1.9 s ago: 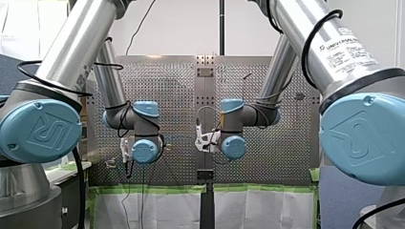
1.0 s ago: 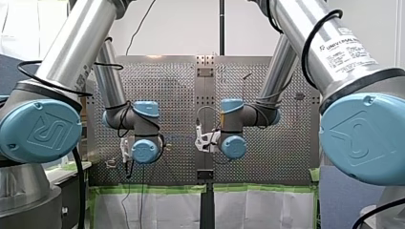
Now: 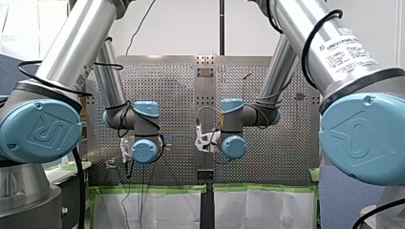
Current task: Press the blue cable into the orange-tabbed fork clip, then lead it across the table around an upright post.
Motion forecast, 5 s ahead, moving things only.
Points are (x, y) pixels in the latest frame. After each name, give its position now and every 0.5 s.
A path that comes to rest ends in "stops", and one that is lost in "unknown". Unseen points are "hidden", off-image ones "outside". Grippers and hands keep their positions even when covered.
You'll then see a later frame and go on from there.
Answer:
robot's left gripper: (159, 140) (159, 140) (159, 140) (159, 140) (159, 140) (159, 140) (158, 147) (158, 148) (158, 148) (157, 150) (155, 137)
robot's right gripper: (217, 135) (217, 135) (217, 135) (217, 135) (217, 135) (217, 135) (219, 144) (221, 160) (221, 160) (224, 161) (221, 144)

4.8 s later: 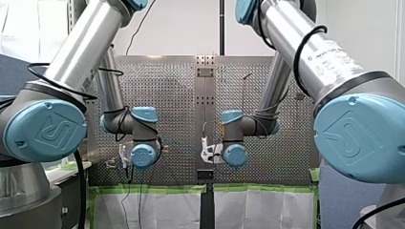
robot's left gripper: (157, 142) (152, 141) (145, 151) (145, 152) (147, 157) (147, 158) (143, 156) (145, 156) (144, 156) (144, 155) (143, 158)
robot's right gripper: (224, 150) (218, 148) (217, 152) (217, 151) (216, 156) (219, 156) (220, 155) (220, 158) (223, 162) stops

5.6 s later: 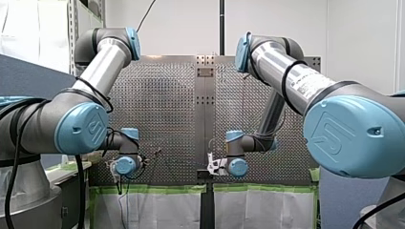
robot's left gripper: (143, 161) (142, 153) (140, 151) (139, 155) (140, 156) (144, 151) (144, 155) stops

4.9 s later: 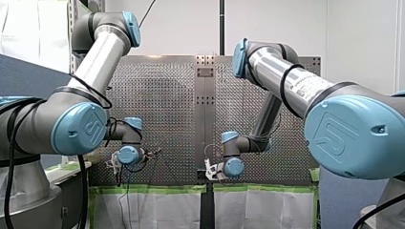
robot's left gripper: (145, 155) (143, 155) (142, 155) (144, 153) (144, 156) (144, 154) (142, 153) (144, 151) (141, 158) (141, 165) (147, 157)
robot's right gripper: (224, 170) (226, 170) (227, 170) (227, 169) (230, 167) (231, 164) (235, 157) stops

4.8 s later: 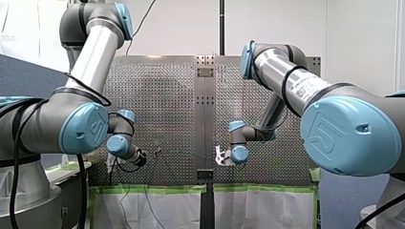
robot's left gripper: (144, 160) (150, 154) (150, 154) (150, 155) (159, 152) (167, 153) (169, 152) (169, 153) (170, 149) stops

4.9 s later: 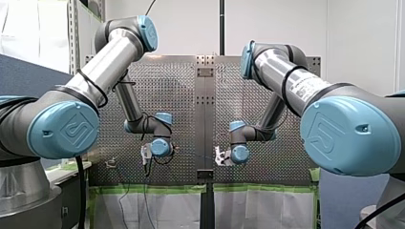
blue cable: (154, 175) (154, 173) (155, 168) (156, 162) (157, 156) (159, 152) (160, 148) (162, 146) (164, 145) (166, 144) (169, 143)
robot's left gripper: (170, 149) (176, 148) (184, 135) (187, 118) (187, 99) (189, 91) (194, 81) (201, 70) (214, 72) (225, 71) (232, 69)
robot's right gripper: (234, 159) (234, 153) (231, 136) (228, 117) (228, 97) (228, 76) (236, 55) (248, 48) (257, 49) (265, 52) (274, 57)

